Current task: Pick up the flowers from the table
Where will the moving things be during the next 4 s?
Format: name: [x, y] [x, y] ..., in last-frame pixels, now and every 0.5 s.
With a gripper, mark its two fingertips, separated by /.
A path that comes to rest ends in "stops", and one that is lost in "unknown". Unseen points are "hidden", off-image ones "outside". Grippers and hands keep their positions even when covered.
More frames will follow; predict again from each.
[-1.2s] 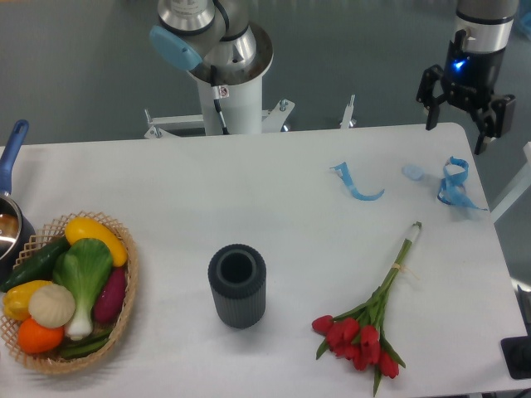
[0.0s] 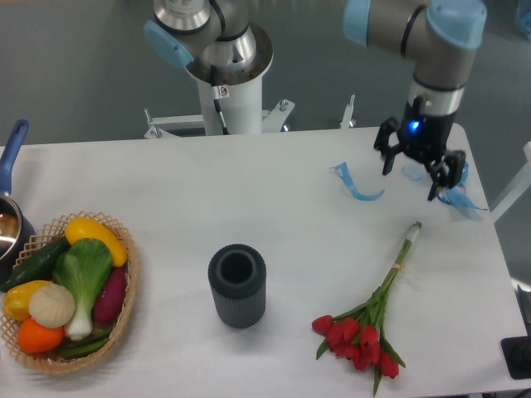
bouquet of red tulips: [373, 313] [373, 313] [373, 313] [373, 313] [373, 313] [372, 314] [377, 315] [370, 305] [345, 269]
gripper: [431, 196]/[388, 174] [406, 255]/[365, 230] [407, 281]/[366, 256] [408, 300]/[367, 276] [406, 300]/[368, 278] [394, 296]/[380, 288] [391, 292]/[390, 291] [389, 282]/[387, 281] [354, 243]/[352, 242]

